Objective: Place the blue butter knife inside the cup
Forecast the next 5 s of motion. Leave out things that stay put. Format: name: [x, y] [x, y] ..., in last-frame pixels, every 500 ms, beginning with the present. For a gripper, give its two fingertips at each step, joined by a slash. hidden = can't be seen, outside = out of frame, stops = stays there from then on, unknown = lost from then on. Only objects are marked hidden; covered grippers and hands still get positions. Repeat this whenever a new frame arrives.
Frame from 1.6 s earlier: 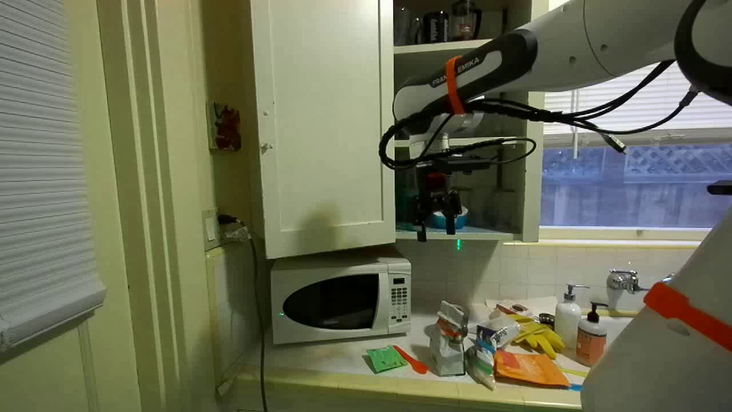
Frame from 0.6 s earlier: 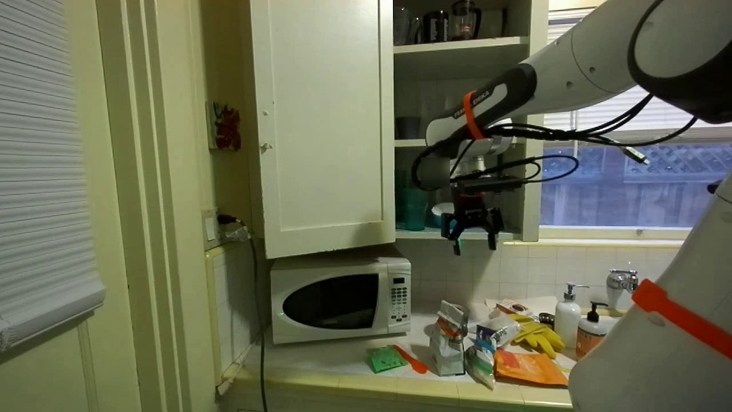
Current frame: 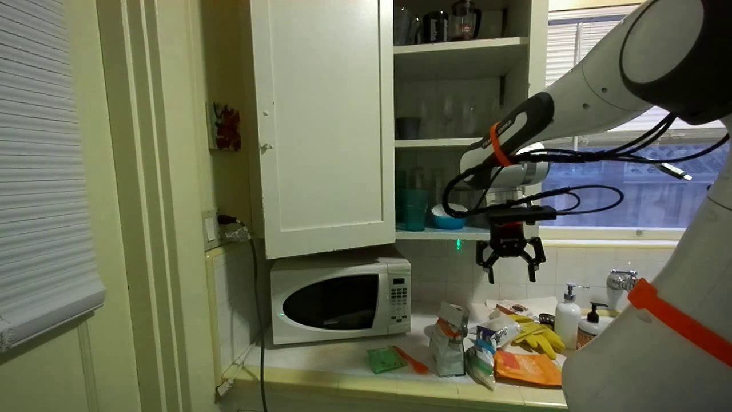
gripper: [532, 281]/[495, 284] [541, 283]/[501, 281] [609, 329]/[565, 317] [624, 349]/[584, 331] [625, 356]/[591, 335] [654, 397]/[622, 371] [637, 384]/[606, 359] [624, 381]/[588, 359] [640, 395]/[602, 371] [627, 386]/[591, 364] [624, 387]/[587, 366]

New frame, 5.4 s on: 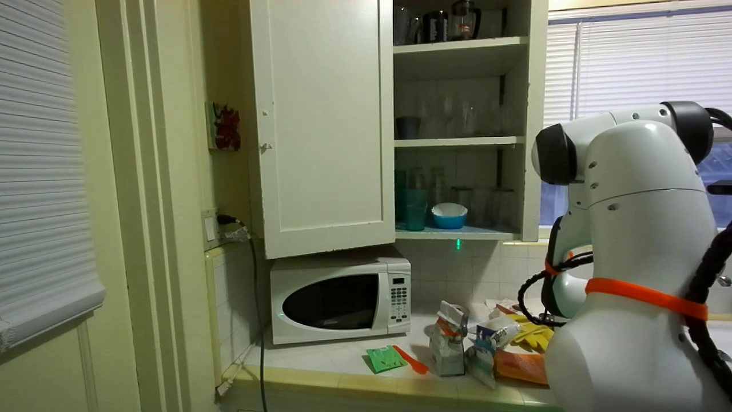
gripper: [634, 395]/[596, 373] [629, 387]/[592, 366] [627, 388]/[591, 367] [608, 374]/[575, 354] [622, 378]/[588, 358] [616, 382]/[585, 361] [624, 387]/[602, 369] [632, 395]/[610, 376] [630, 393]/[610, 375] stops

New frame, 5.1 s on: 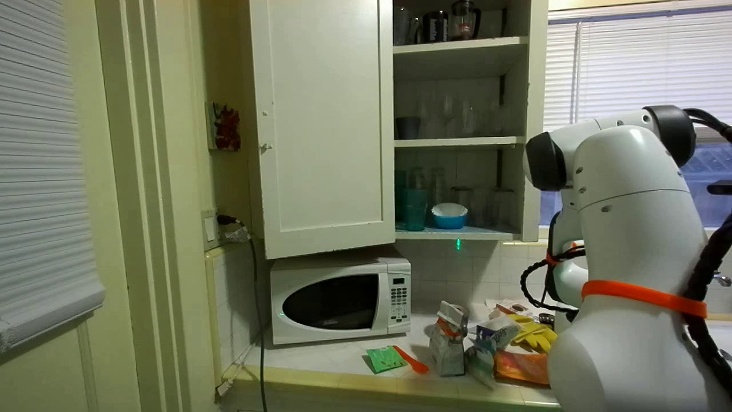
gripper: [625, 393]/[608, 376] [620, 388]/[611, 379] [619, 388]/[613, 381] [684, 370]/[673, 364] [664, 314]/[653, 310] [595, 290]/[587, 285] [586, 288]/[578, 284] [530, 256]/[522, 252] [501, 246]/[493, 244] [492, 250]/[484, 249] [481, 260]/[473, 258]

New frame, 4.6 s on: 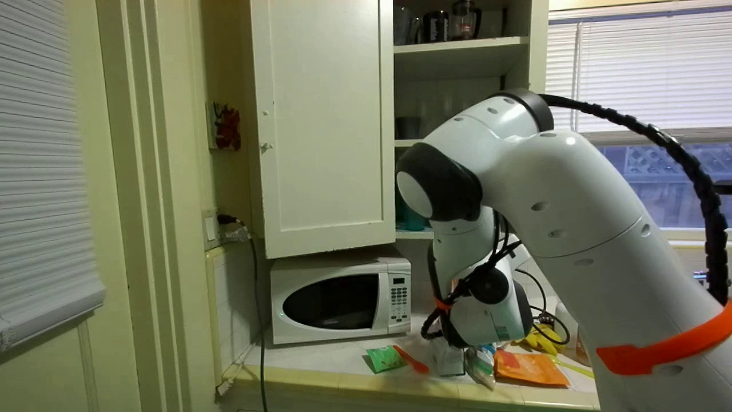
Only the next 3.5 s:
gripper: [490, 251]/[482, 250] [482, 259]/[474, 257] [471, 256]/[463, 255] [472, 265]/[464, 264] [461, 268]/[454, 267] [461, 272]/[445, 270] [471, 270]/[444, 262] [463, 268]/[437, 260]

